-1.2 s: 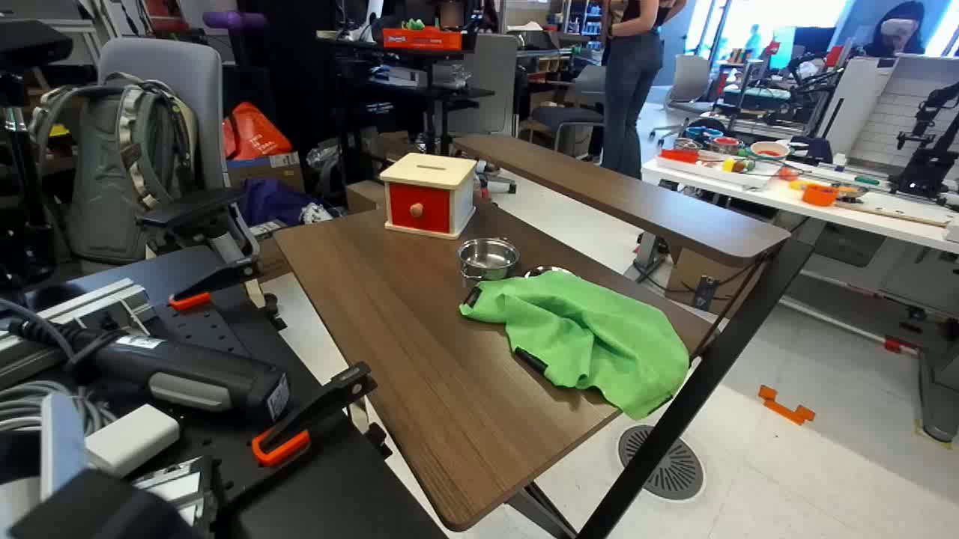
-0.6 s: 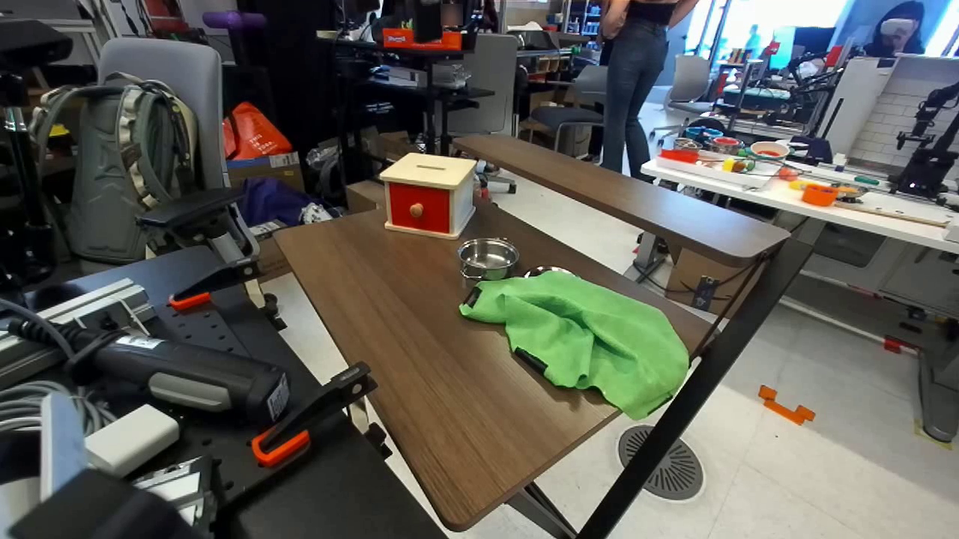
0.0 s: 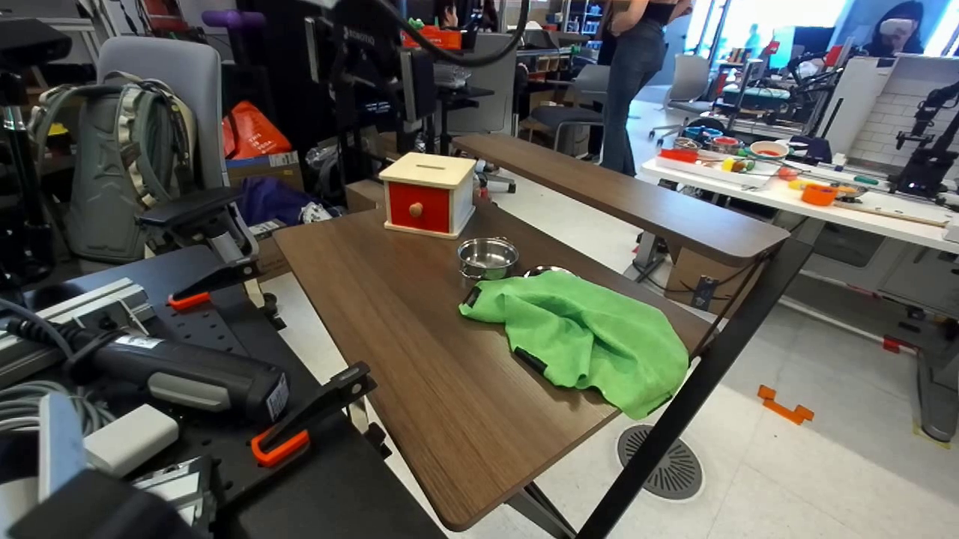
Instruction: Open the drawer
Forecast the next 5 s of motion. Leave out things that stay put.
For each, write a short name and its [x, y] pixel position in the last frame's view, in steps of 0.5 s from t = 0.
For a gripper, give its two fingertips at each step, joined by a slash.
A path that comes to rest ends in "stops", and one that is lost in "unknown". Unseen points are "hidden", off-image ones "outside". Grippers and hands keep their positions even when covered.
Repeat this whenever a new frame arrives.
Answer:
gripper: [406, 151]/[353, 127] [414, 197]/[363, 180] [432, 221]/[382, 211] [432, 216]/[384, 210] [436, 213]/[389, 208] [434, 215]/[400, 211] [423, 216]/[410, 214] [423, 216]/[410, 214] [421, 218]/[408, 215] [417, 221]/[404, 218] [412, 224]/[399, 221]

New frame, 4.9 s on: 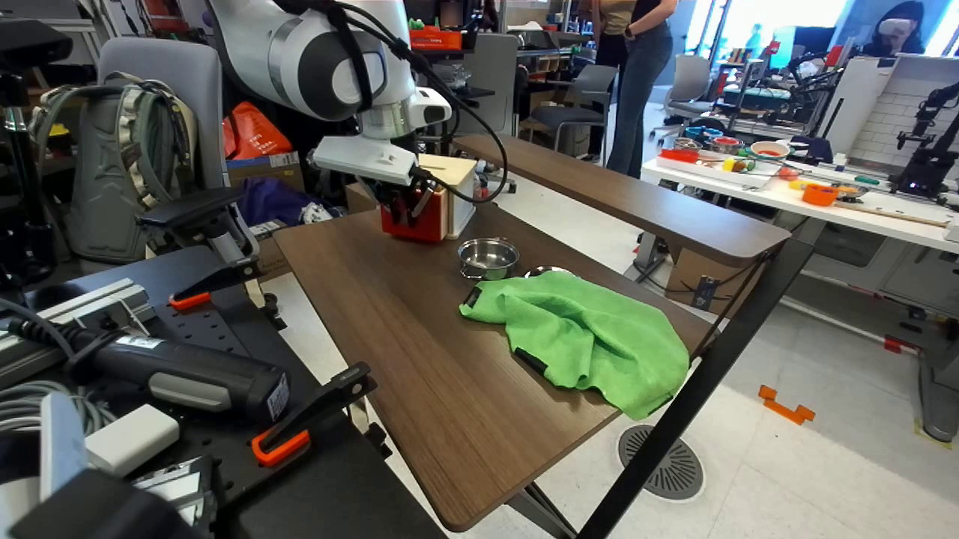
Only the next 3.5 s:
red-fronted wooden drawer: [423, 208] [418, 211] [414, 214] [408, 220] [399, 228] [395, 234] stops
gripper: [413, 224]/[400, 221] [407, 228]/[394, 225] [402, 230]/[389, 227] [398, 233]/[385, 230] [381, 250]/[366, 245] [381, 258]/[340, 244] [380, 258]/[331, 239] [391, 207]/[341, 191]

